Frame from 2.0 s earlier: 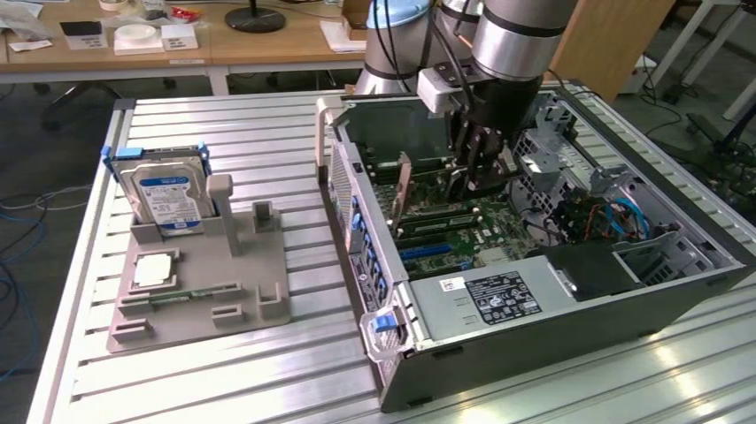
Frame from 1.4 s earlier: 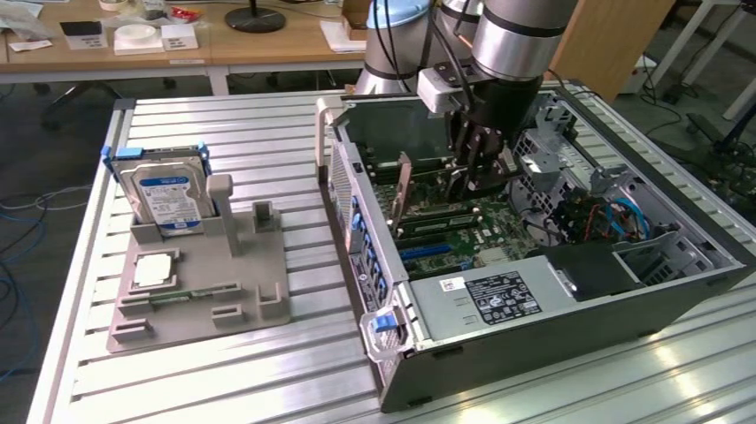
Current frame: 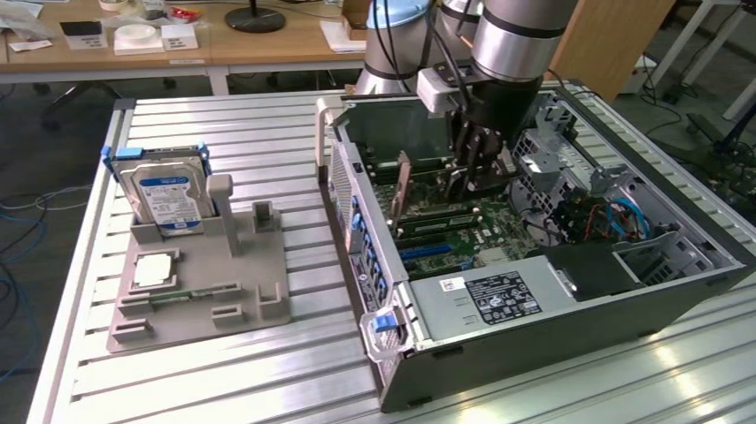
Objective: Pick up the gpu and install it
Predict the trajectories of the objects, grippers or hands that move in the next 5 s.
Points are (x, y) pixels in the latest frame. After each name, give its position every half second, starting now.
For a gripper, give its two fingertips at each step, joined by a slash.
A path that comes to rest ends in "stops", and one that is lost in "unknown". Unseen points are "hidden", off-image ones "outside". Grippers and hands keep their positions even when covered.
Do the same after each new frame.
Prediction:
graphics card: (455, 188) (453, 191) (451, 194) (449, 197) (449, 202) (448, 207) (446, 212) (444, 216) (442, 220) (440, 223) (437, 226)
gripper: (458, 188)/(465, 197) (458, 190)/(464, 200) (458, 192)/(463, 202) (454, 196)/(459, 206) (454, 201)/(459, 211) (455, 207)/(460, 217) (453, 211)/(458, 222) (448, 216)/(452, 226) (446, 218)/(451, 228) (444, 221)/(449, 232) (442, 225)/(447, 235)

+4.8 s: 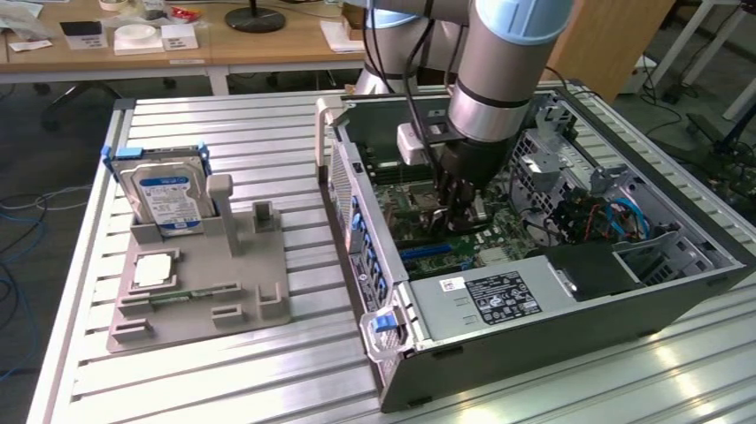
gripper: (443, 224)/(448, 234) (440, 227)/(444, 237) (438, 231)/(442, 241) (435, 233)/(439, 243) (434, 235)/(438, 245) stops

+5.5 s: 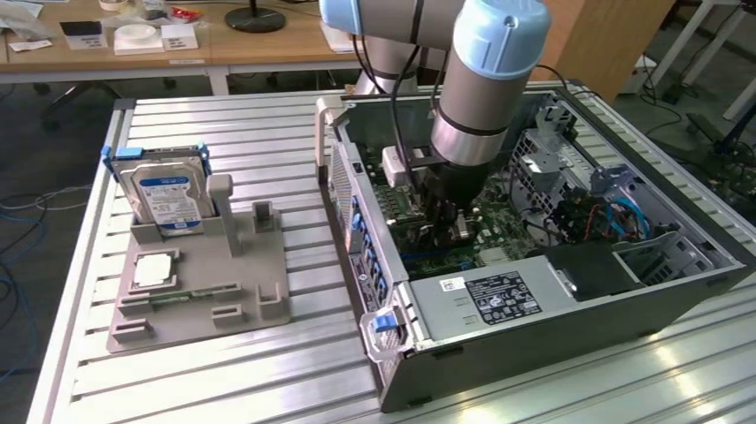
gripper: (430, 239)/(434, 249) (429, 240)/(433, 250) (429, 240)/(433, 250) (429, 240)/(433, 250) (428, 243)/(432, 253) (427, 244)/(430, 254) (426, 244)/(430, 254) (428, 237)/(434, 250) (431, 226)/(437, 240) (435, 216)/(441, 229) (436, 215)/(441, 226)

